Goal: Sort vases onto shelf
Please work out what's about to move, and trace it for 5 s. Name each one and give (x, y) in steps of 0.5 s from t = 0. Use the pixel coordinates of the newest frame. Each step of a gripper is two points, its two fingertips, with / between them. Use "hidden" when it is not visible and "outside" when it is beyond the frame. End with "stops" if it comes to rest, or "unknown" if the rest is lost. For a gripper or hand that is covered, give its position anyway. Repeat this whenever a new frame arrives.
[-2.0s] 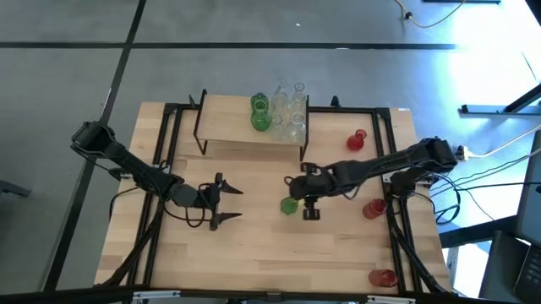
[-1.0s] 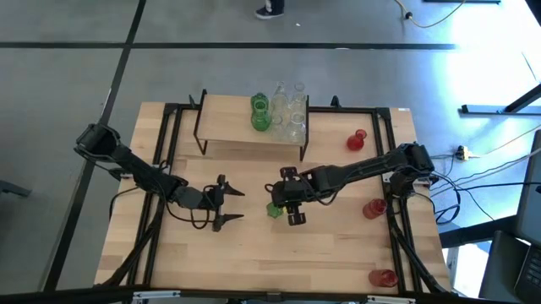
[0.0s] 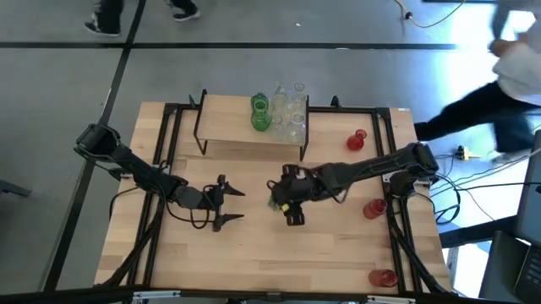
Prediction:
green faceted glass vase: (276, 201) (276, 200) (276, 199) (276, 199) (276, 199) (276, 199) (276, 200) (270, 185) (266, 168) (263, 152) (260, 135)
robot's left gripper: (246, 196)/(245, 215) (252, 196)/(250, 215) (269, 201)/(269, 220) (271, 190)/(276, 208) (276, 188)/(280, 201) (280, 190)/(284, 202) (281, 193)/(283, 199) (275, 184)/(278, 191) (257, 137)/(261, 143) (259, 126)/(263, 131) (261, 123)/(265, 129)
robot's right gripper: (280, 209)/(279, 191) (293, 229)/(292, 213) (301, 237)/(300, 222) stops

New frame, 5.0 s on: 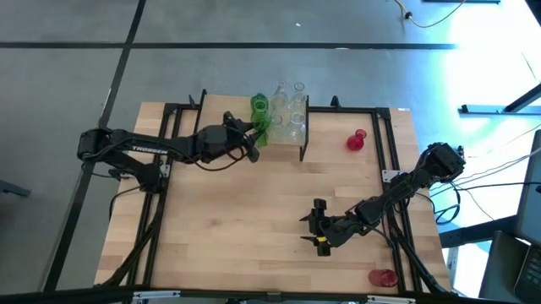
robot's left gripper: (261, 123)/(265, 129) (260, 120)/(264, 126) (260, 119)/(264, 124) (259, 118)/(264, 124) (259, 117)/(265, 124) (259, 116)/(265, 123) (259, 115)/(266, 125) (254, 108)/(262, 119) (241, 134)/(248, 145) (246, 132)/(253, 142) (248, 129)/(256, 139)

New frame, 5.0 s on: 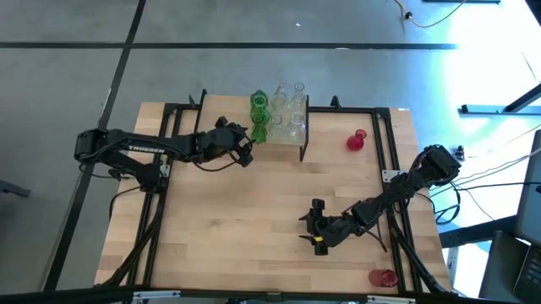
robot's left gripper: (248, 129)/(256, 139) (249, 126)/(256, 136) (251, 138)/(257, 149) (253, 191)/(254, 205) (253, 208)/(253, 221) stops
robot's right gripper: (299, 235)/(299, 220) (299, 235)/(299, 220) (299, 236)/(299, 221) (299, 236)/(299, 222) (320, 228)/(324, 215) (356, 222)/(364, 213) (370, 214)/(381, 206) (372, 210)/(383, 202) (371, 213)/(382, 204) (372, 215)/(383, 206) (373, 214)/(377, 209)

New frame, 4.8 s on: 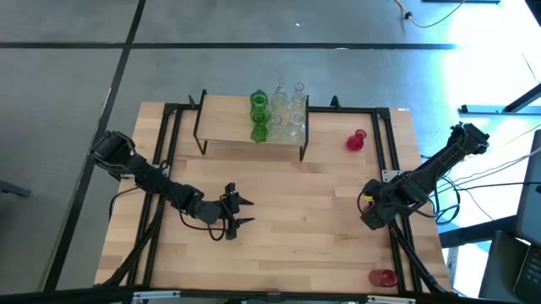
red bottle-shaped vase: (374, 209) (369, 211) (341, 213) (309, 208) (287, 207) (279, 208) stops
robot's left gripper: (255, 205)/(255, 218) (255, 205)/(255, 218) (255, 205)/(256, 218) (255, 204)/(256, 218) (255, 204)/(255, 218) (255, 204)/(256, 218) (255, 205)/(255, 218) (255, 205)/(255, 218) (256, 204)/(257, 217) (261, 194)/(262, 208) (274, 197)/(275, 211)
robot's right gripper: (371, 215)/(380, 207) (373, 212)/(374, 211) (356, 211)/(356, 211) (321, 205)/(321, 205) (293, 203)/(293, 202) (287, 207)/(287, 204) (282, 212)/(282, 202) (298, 214)/(298, 202) (318, 220)/(319, 209) (309, 221)/(310, 211) (309, 222)/(310, 213)

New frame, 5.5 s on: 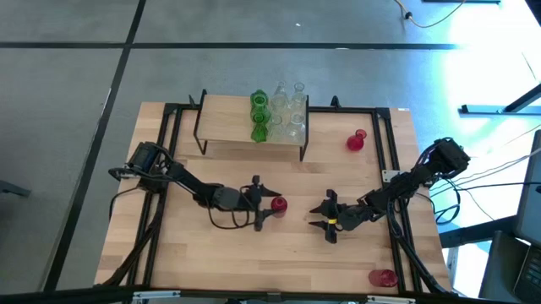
red bottle-shaped vase: (279, 207) (279, 207) (279, 209) (263, 190) (248, 171) (232, 153) (231, 121) (232, 104) (236, 99) stops
robot's left gripper: (282, 196)/(283, 209) (284, 199)/(285, 210) (284, 202)/(284, 209) (279, 203)/(279, 210) (257, 190)/(259, 199) (233, 145)/(238, 152) (231, 106)/(236, 112) (230, 88)/(235, 92) (233, 86)/(238, 89) (239, 86)/(244, 90) (237, 85)/(244, 91)

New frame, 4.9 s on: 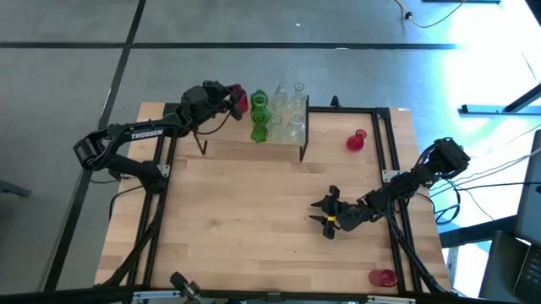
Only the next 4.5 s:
robot's left gripper: (238, 86)/(244, 90) (237, 83)/(247, 91) (229, 82)/(238, 94) (243, 152)/(242, 171) (241, 192)/(236, 211) (244, 209)/(238, 227) (247, 232)/(240, 251) (252, 232)/(245, 252) stops
robot's right gripper: (309, 215)/(311, 206) (309, 215)/(311, 206) (309, 216)/(311, 206) (305, 215)/(307, 205) (309, 230)/(309, 220) (324, 266)/(323, 255) outside/(341, 292) (389, 290)/(397, 281) (388, 287)/(397, 278) (384, 285)/(392, 277)

